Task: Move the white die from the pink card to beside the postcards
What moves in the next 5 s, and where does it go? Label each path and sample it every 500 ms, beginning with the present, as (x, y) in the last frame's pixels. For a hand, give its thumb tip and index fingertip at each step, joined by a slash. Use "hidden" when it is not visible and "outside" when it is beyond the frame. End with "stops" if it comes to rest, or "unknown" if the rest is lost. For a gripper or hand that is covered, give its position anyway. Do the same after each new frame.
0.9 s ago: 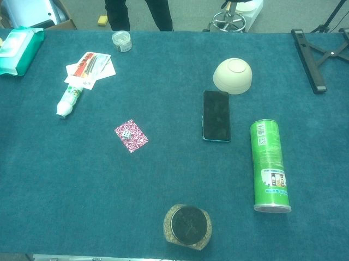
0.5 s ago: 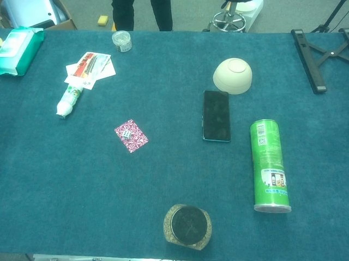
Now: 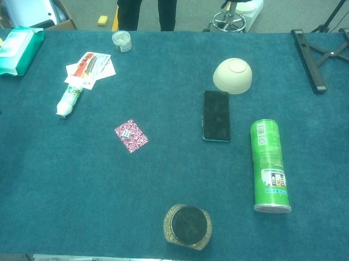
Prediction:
five-fingered robot hand: outside (45, 146)/(54, 120) (74, 147)/(84, 125) (96, 145)/(106, 126) (108, 141)/(117, 125) (113, 141)/(121, 125) (120, 141)/(126, 126) (125, 140)/(130, 126) (126, 140)/(129, 128) stops

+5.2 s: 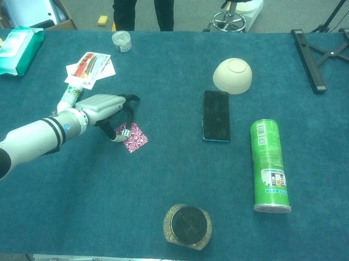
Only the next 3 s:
white die: (126, 133) (116, 122) (83, 93) (57, 101) (95, 92) (102, 85) (104, 83)
five-fingered robot hand: (126, 138)/(128, 129) (116, 127)/(117, 117) (83, 99)/(83, 87) (46, 104)/(44, 84) (26, 87)/(27, 39) (6, 96)/(7, 59) outside

